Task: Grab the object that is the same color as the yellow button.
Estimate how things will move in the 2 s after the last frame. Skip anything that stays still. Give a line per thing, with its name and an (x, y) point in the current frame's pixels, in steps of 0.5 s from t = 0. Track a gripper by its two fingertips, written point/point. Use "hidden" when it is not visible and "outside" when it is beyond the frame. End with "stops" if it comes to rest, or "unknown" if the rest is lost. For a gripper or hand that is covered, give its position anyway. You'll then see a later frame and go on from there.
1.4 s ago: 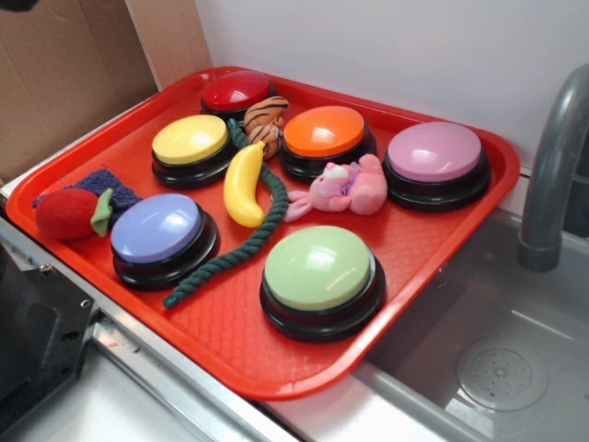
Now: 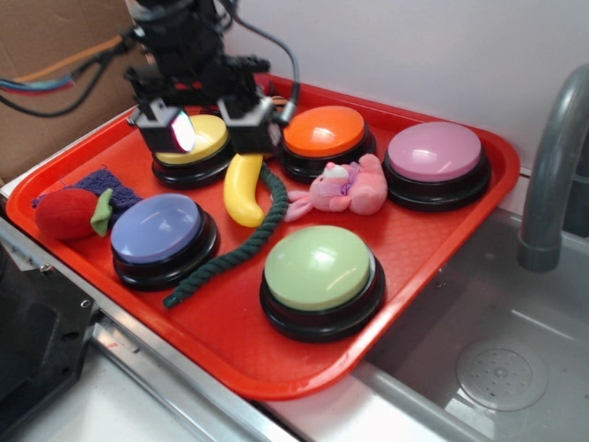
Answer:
yellow toy banana: (242, 185) (242, 187) (241, 189) (240, 178) (234, 112)
robot's right gripper: (191, 149)/(260, 149) (223, 189)/(289, 189) (237, 193)/(285, 193) (233, 186)/(276, 189) (231, 113)/(275, 123)

